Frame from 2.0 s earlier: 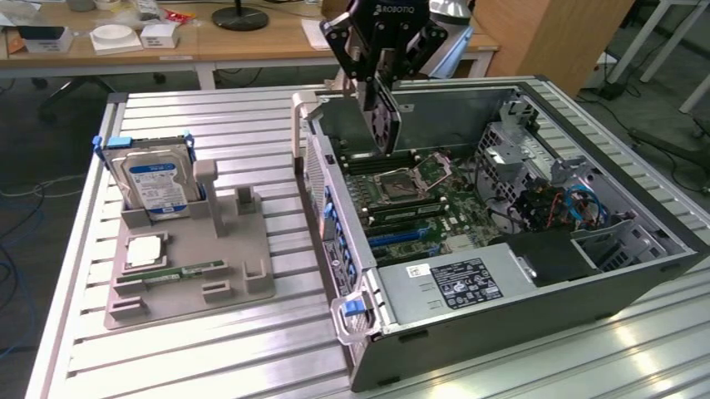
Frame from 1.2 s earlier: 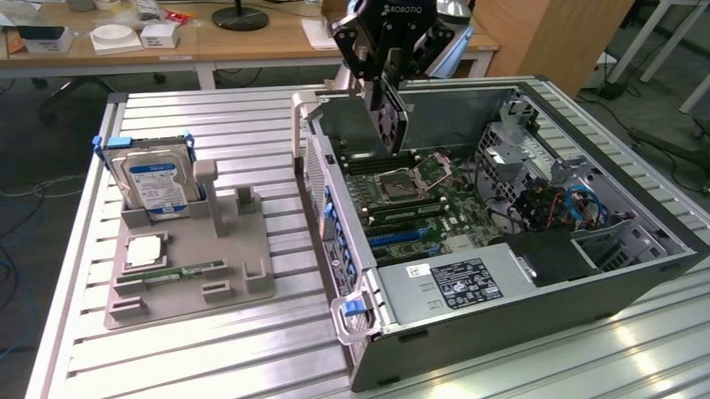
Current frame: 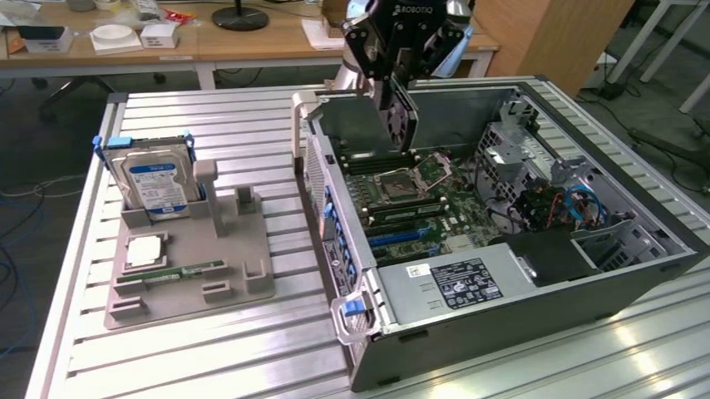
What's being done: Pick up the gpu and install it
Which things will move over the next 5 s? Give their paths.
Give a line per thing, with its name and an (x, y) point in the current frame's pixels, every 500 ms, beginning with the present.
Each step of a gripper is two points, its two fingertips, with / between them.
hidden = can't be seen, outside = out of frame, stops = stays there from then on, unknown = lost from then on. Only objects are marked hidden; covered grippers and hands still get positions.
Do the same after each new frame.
graphics card: (394, 110) (398, 109) (401, 109) (405, 109) (408, 109) (411, 108) (415, 107) (419, 107) (423, 107) (426, 107) (429, 106)
gripper: (393, 108)/(380, 109) (397, 108)/(384, 109) (400, 108)/(387, 109) (404, 108)/(390, 109) (407, 107)/(394, 108) (411, 107)/(398, 108) (414, 107)/(401, 108) (417, 106)/(405, 107) (421, 106)/(408, 107) (425, 106)/(412, 107) (428, 106)/(416, 106)

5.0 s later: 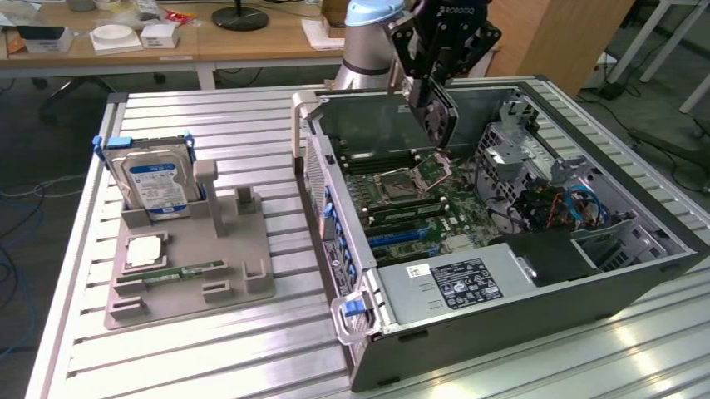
graphics card: (429, 106) (433, 106) (437, 106) (440, 106) (444, 106) (447, 105) (451, 105) stops
gripper: (428, 106)/(416, 106) (431, 105)/(419, 106) (435, 105)/(423, 106) (438, 105)/(426, 106) (441, 104)/(429, 105) (445, 104)/(433, 105) (450, 104)/(438, 105) stops

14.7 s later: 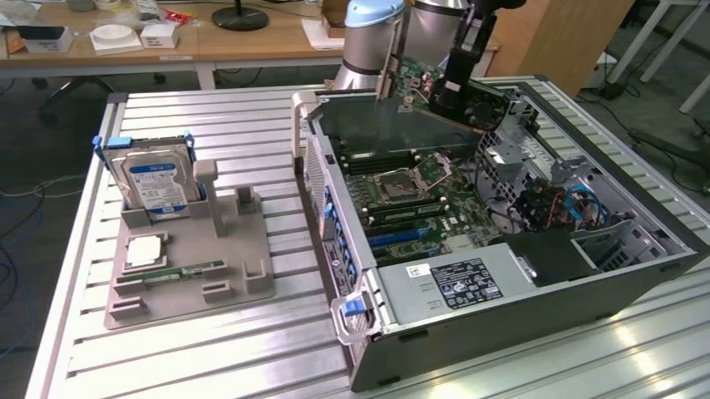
graphics card: (443, 95) (443, 95) (442, 95) (442, 95) (441, 97) (439, 101) (438, 105) (438, 107) (437, 109) stops
gripper: (448, 100)/(445, 107) (447, 101)/(445, 107) (447, 101)/(446, 108) (446, 103)/(446, 110) (446, 105)/(446, 112) (445, 108)/(446, 115) (443, 111)/(445, 119) (443, 113)/(446, 121) (442, 115)/(446, 123) stops

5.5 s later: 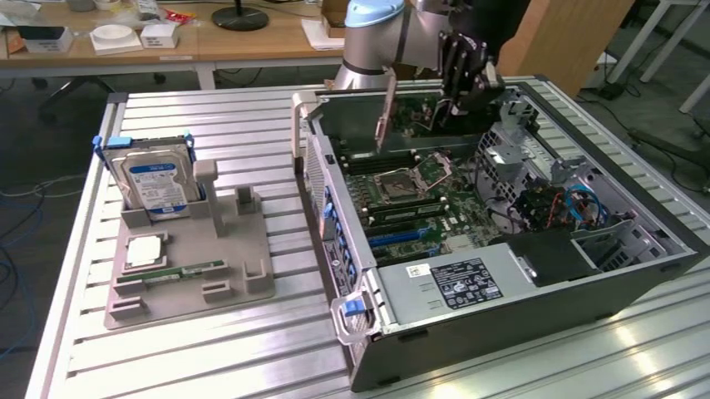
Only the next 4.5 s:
graphics card: (437, 115) (434, 121) (432, 126) (428, 133) (426, 138) (424, 143) (423, 147) (423, 152) (423, 158) (423, 163)
gripper: (443, 120)/(447, 128) (442, 123)/(447, 131) (437, 129)/(442, 137) (434, 134)/(438, 143) (433, 139)/(437, 147) (430, 144)/(434, 153) (427, 149)/(432, 157) (427, 151)/(432, 159) (428, 159)/(433, 168) (428, 165)/(433, 174)

